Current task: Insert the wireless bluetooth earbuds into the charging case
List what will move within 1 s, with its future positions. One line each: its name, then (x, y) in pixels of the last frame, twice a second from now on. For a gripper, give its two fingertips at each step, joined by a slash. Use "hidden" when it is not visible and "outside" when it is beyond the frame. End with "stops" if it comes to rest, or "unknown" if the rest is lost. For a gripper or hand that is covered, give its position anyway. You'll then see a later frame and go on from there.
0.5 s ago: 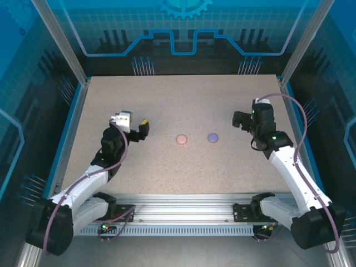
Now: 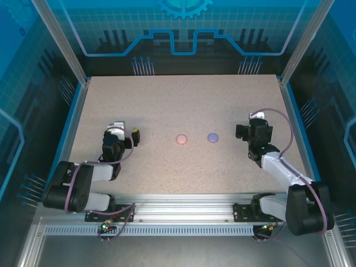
robot's right gripper: (243, 126)/(263, 127) (232, 128)/(251, 127) (231, 126)/(249, 124)

